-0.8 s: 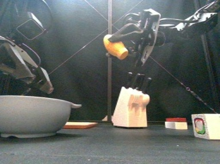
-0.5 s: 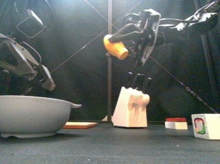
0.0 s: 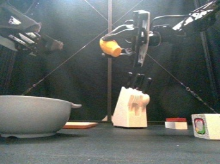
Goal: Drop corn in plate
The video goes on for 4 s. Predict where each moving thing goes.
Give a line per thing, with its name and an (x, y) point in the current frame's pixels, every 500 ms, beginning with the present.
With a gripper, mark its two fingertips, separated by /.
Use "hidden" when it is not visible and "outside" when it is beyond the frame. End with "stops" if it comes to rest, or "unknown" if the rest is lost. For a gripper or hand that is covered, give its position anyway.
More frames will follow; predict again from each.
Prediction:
yellow corn cob: (110, 47) (92, 69) (82, 90) (84, 105) (85, 110) (86, 113) (87, 115) (88, 115) (84, 118)
left gripper: (40, 27)/(62, 46) (35, 15)/(60, 36) (32, 11)/(58, 32) (32, 15)/(57, 35) (32, 15)/(55, 36) (31, 15)/(54, 36) stops
right gripper: (102, 39)/(103, 54) (83, 66)/(90, 76) (73, 91)/(85, 97) (76, 108)/(89, 112) (77, 115)/(91, 116) (79, 117)/(93, 118) (80, 119)/(94, 120) (81, 119)/(94, 119) (74, 116)/(98, 119)

